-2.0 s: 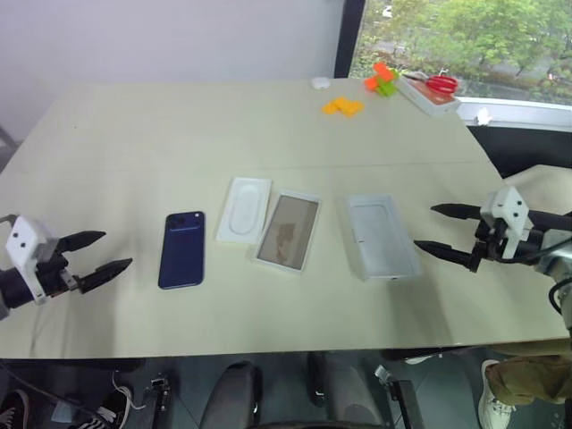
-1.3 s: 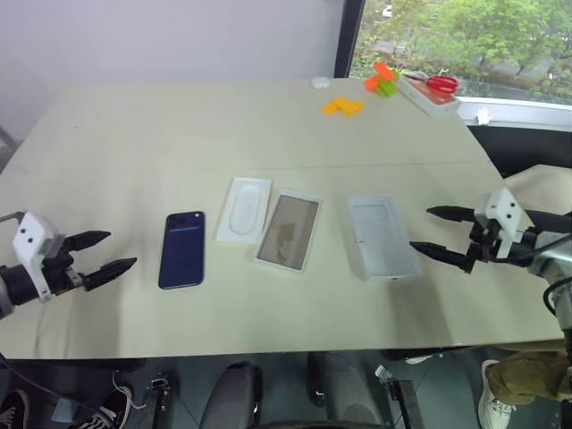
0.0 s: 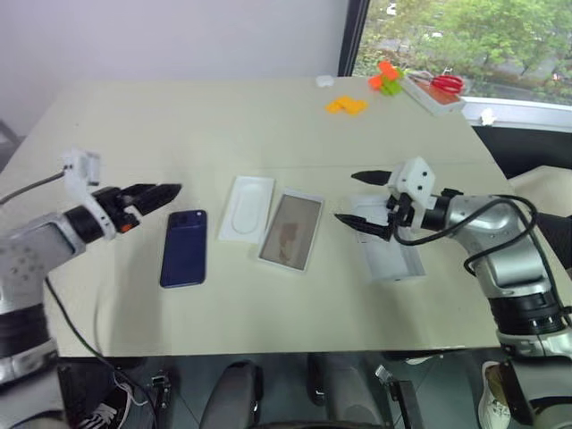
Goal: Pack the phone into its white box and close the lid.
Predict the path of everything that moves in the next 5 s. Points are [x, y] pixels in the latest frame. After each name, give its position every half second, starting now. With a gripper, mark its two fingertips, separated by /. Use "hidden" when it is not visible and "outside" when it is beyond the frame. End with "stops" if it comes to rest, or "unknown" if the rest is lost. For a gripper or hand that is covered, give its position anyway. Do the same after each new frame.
white molded insert tray: [244, 210] [244, 210] [244, 210] [252, 210] [242, 200] [276, 203] [287, 219] [291, 225] [294, 230] stops
left gripper: [161, 186]/[182, 186] [220, 179]/[231, 178] [237, 203]/[248, 199] [233, 210]/[241, 206] [224, 199]/[229, 196] [257, 201]/[262, 198] [270, 219]/[273, 214] [275, 228]/[278, 220] [280, 235]/[282, 224] [282, 233]/[282, 222] [294, 225]/[300, 221]
right gripper: [350, 176]/[333, 214] [341, 179]/[327, 220] [335, 179]/[323, 225] [337, 182]/[324, 226] [341, 183]/[327, 227] [360, 193]/[348, 236] [366, 193]/[352, 235] stops

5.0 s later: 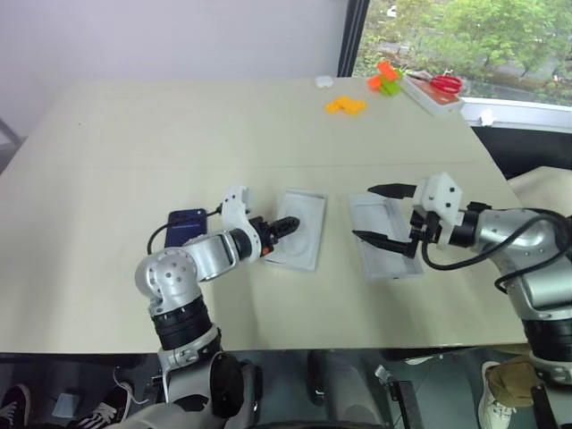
left gripper: [294, 225]/[300, 221] [282, 221]/[287, 217] [283, 239]/[286, 224] [290, 238]/[290, 227] [298, 234]/[295, 225] [307, 222]/[302, 214] [313, 215]/[307, 208] [314, 218]/[310, 207] [301, 221]/[301, 209] [287, 205]/[296, 198] [273, 189]/[290, 188]
right gripper: [367, 189]/[351, 231] [366, 189]/[350, 231] [363, 188]/[348, 229] [363, 187]/[347, 228] [364, 185]/[347, 226] [366, 183]/[348, 223] stops

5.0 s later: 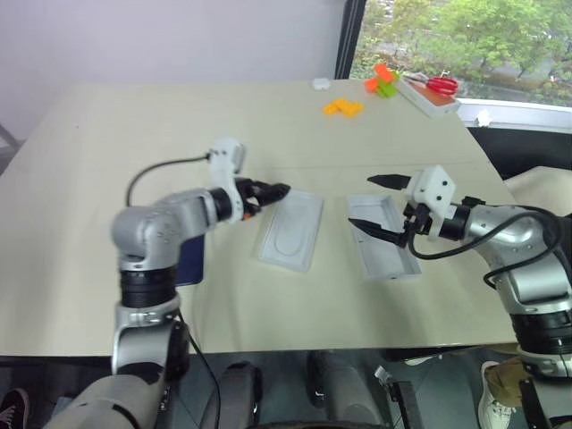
white molded insert tray: [293, 230] [293, 230] [293, 230] [293, 230] [295, 227] [293, 227] [292, 226] [291, 224] [298, 213] stops
white box base with brown interior: [293, 231] [293, 231] [293, 231] [293, 231] [295, 228] [293, 228] [292, 227] [291, 225] [298, 214] stops
dark blue phone: [182, 249] [182, 249] [182, 249] [182, 249] [191, 245] [210, 243] [211, 244] [212, 245] [223, 240] stops
left gripper: [273, 189]/[290, 188] [194, 187]/[205, 185] [140, 228]/[151, 224] [146, 248]/[157, 234] [172, 248]/[181, 234] [190, 247]/[198, 234] [194, 245]/[203, 235] [198, 244]/[208, 237] [210, 246]/[220, 238] [208, 245]/[219, 236] [203, 238]/[215, 230]
right gripper: [366, 179]/[348, 219] [341, 178]/[324, 220] [311, 188]/[300, 226] [242, 215]/[241, 221] [232, 250]/[228, 253] [232, 245]/[229, 248] [234, 242]/[230, 244] [235, 240]/[231, 241] [245, 228]/[240, 231] [247, 224]/[242, 227] [248, 224]/[244, 227]

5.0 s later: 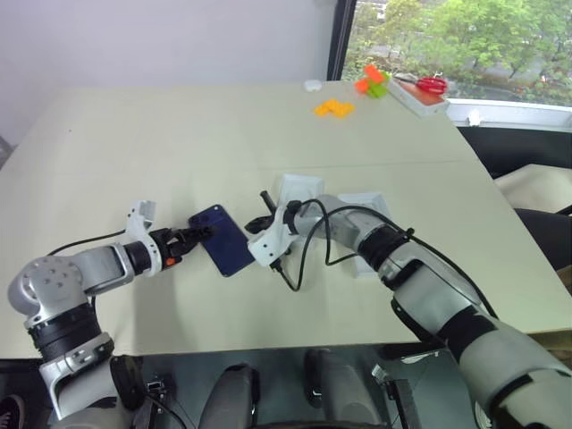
white molded insert tray: [299, 211] [300, 211] [300, 211] [300, 211] [300, 211] [308, 210] [305, 210] [306, 210] [305, 211] [290, 230] [285, 236]
white box base with brown interior: [299, 212] [300, 212] [300, 212] [300, 212] [300, 212] [308, 211] [305, 211] [306, 211] [305, 212] [290, 231] [285, 236]
dark blue phone: [223, 240] [226, 240] [223, 231] [223, 231] [221, 229] [204, 206] [212, 193] [213, 189] [215, 189] stops
left gripper: [203, 238]/[215, 230] [210, 231]/[221, 221] [222, 229]/[233, 223] [222, 238]/[231, 231] [216, 240]/[222, 235] [203, 219]/[208, 214] [212, 207]/[217, 202] [214, 204]/[220, 198] [217, 203]/[223, 198] stops
right gripper: [248, 224]/[244, 227] [249, 233]/[245, 237] [248, 234]/[243, 237] [247, 233]/[242, 236] [246, 231]/[241, 235] [254, 204]/[248, 250] [291, 223]/[287, 263] [296, 225]/[288, 261] [299, 235]/[296, 248] [284, 258]/[282, 272] [277, 252]/[273, 289]

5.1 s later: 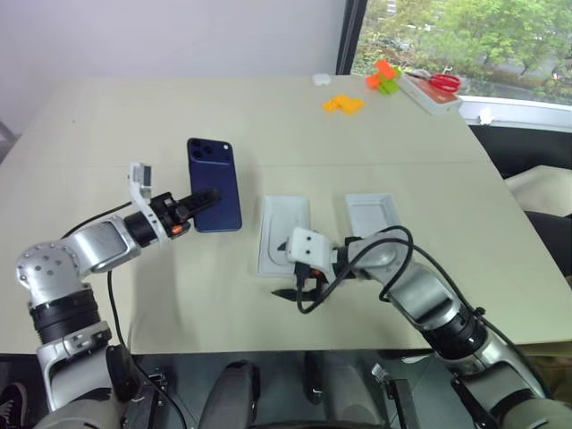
dark blue phone: [214, 185] [250, 212] [269, 233] [278, 235] [284, 236] stops
left gripper: [217, 199]/[223, 194] [250, 223]/[256, 219] [270, 242]/[275, 238] [276, 244]/[282, 240] [281, 246]/[299, 233] [279, 240]/[304, 223] [274, 229]/[295, 217] [269, 219]/[287, 211] [256, 206]/[271, 203] [241, 201]/[253, 210] [234, 201]/[245, 228]
right gripper: [276, 249]/[271, 292] [327, 205]/[316, 245] [341, 212]/[332, 253] [339, 207]/[328, 248] [339, 205]/[328, 246] [335, 203]/[323, 241] [327, 201]/[316, 233] [319, 199]/[308, 225] [330, 198]/[318, 217] [346, 196]/[330, 219] [352, 202]/[336, 228]

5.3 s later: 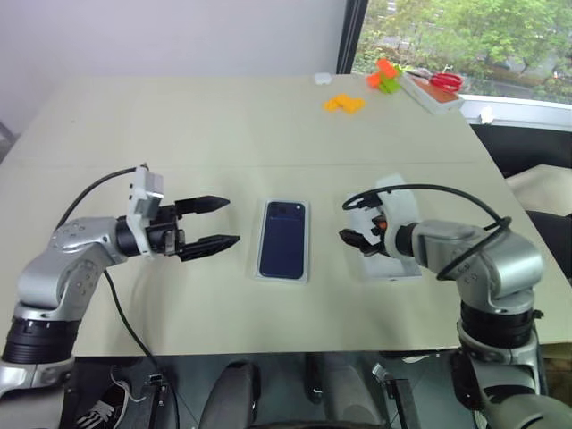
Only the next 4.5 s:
white box lid: [382, 237] [380, 234] [377, 231] [376, 231] [376, 231] [352, 213] [321, 192] [285, 178] [262, 195] [242, 205]
left gripper: [231, 201]/[240, 238] [232, 199]/[243, 235] [234, 197]/[246, 232] [235, 195]/[248, 230] [238, 195]/[253, 229] [227, 186]/[243, 216] [212, 174]/[230, 201] [197, 167]/[216, 189] [184, 170]/[202, 191] [183, 175]/[201, 197]
right gripper: [355, 205]/[339, 232] [351, 218]/[339, 237] [350, 231]/[343, 241] [360, 223]/[349, 235] [359, 235]/[348, 245] [339, 217]/[330, 222] [315, 191]/[308, 189] [285, 173]/[280, 167] [264, 185]/[258, 180] [248, 193]/[242, 187]

